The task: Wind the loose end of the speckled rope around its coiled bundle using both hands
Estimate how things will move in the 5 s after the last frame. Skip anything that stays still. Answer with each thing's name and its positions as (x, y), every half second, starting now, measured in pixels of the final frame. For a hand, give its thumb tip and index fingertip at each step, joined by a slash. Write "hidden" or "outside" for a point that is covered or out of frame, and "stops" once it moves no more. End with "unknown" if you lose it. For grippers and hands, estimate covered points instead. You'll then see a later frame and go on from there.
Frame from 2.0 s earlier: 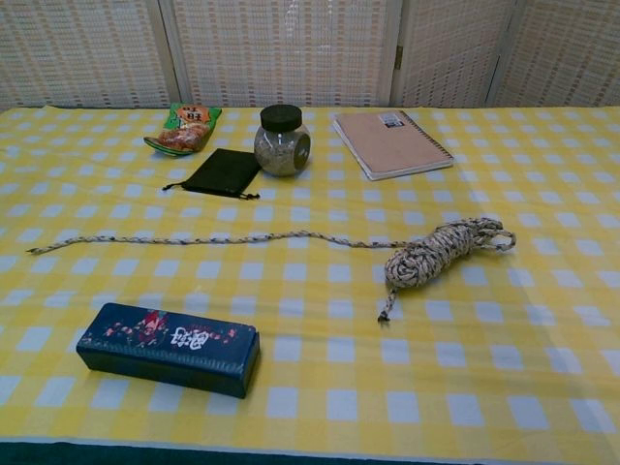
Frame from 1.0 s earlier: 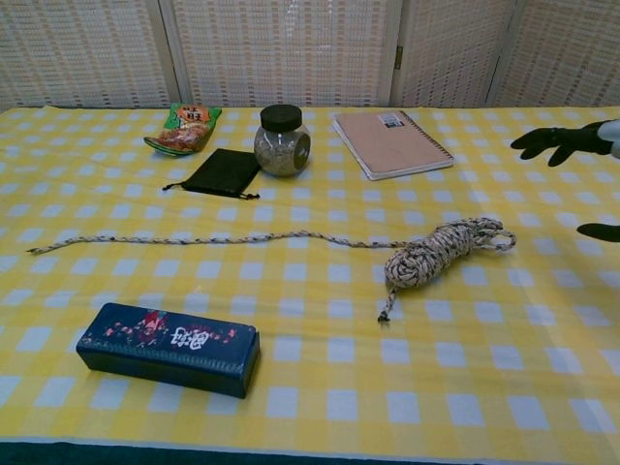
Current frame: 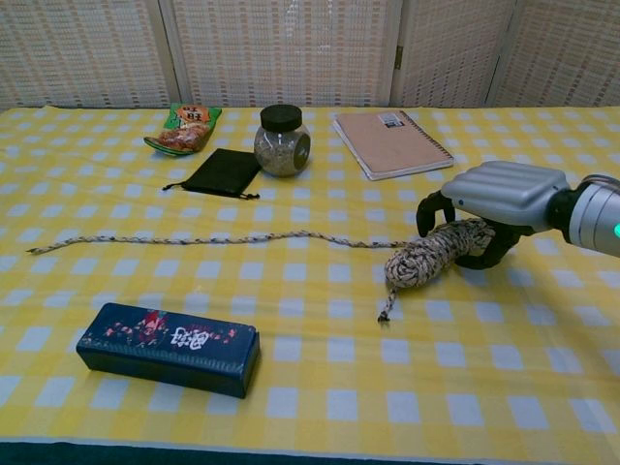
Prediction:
speckled rope bundle: (418, 252) (414, 248) (402, 236) (395, 231) (388, 229) (388, 229) (389, 229) (389, 230) (389, 232) (384, 219) (353, 207)
left robot hand: outside outside outside (75, 213)/(89, 185) (80, 226)/(93, 203) (80, 237)/(91, 218) (78, 241)/(85, 229) (78, 243)/(82, 234) (79, 242)/(82, 236) (76, 223)/(79, 217) (94, 163)/(98, 158)
right robot hand: (456, 261)/(423, 235) (446, 256)/(425, 233) (433, 242)/(416, 220) (426, 235)/(410, 213) (419, 232)/(404, 211) (419, 233)/(403, 211) (420, 234)/(404, 212) (420, 234)/(405, 213) (420, 237)/(405, 215) (417, 224)/(403, 201) (383, 216)/(371, 188)

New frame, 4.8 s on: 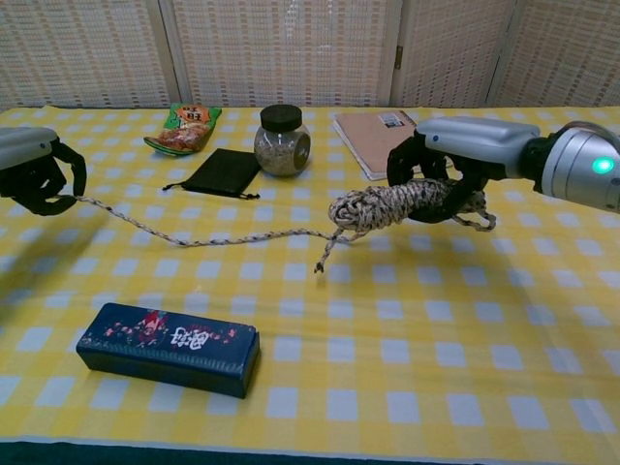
speckled rope bundle: (375, 208) (320, 205) (270, 187) (259, 122) (295, 48) (326, 30) (340, 30) (301, 71) (230, 130) (196, 149) (215, 108)
left robot hand: (75, 200)/(78, 195) (122, 108)/(128, 102) (166, 68)/(172, 60) (139, 97)/(145, 88) (73, 160)/(78, 152) (63, 174)/(68, 167) (65, 167)/(70, 161) (95, 115)/(100, 111) (153, 55)/(157, 50) (181, 46)/(186, 40) (148, 77)/(154, 71)
right robot hand: (409, 215)/(396, 189) (344, 219)/(333, 187) (282, 203)/(280, 169) (263, 140)/(275, 107) (289, 55)/(312, 29) (323, 23)/(350, 11) (334, 21)/(361, 1) (295, 82)/(312, 32) (235, 153)/(243, 103) (195, 169)/(215, 132) (207, 122)/(235, 102)

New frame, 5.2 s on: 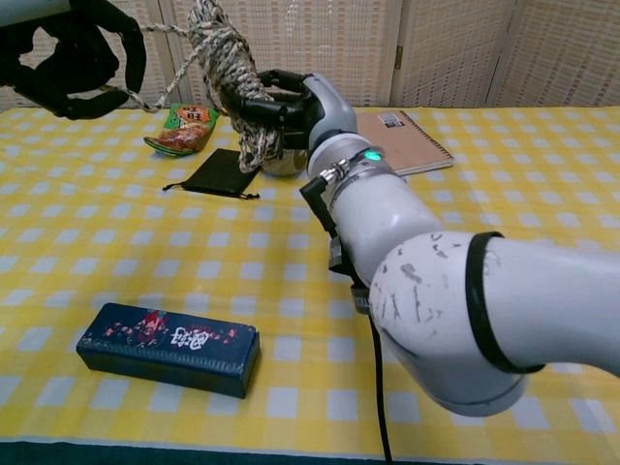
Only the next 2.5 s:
speckled rope bundle: (232, 82) (259, 44) (274, 26) (292, 19) (318, 42) (334, 50)
left robot hand: (127, 96)/(134, 89) (107, 127)/(113, 120) (106, 132)/(111, 125) (107, 137)/(112, 131) (57, 146)/(88, 79) outside
right robot hand: (222, 92)/(252, 79) (241, 37)/(272, 25) (252, 15)/(283, 1) (271, 4)/(302, 0) (291, 35)/(318, 4) (323, 56)/(350, 16)

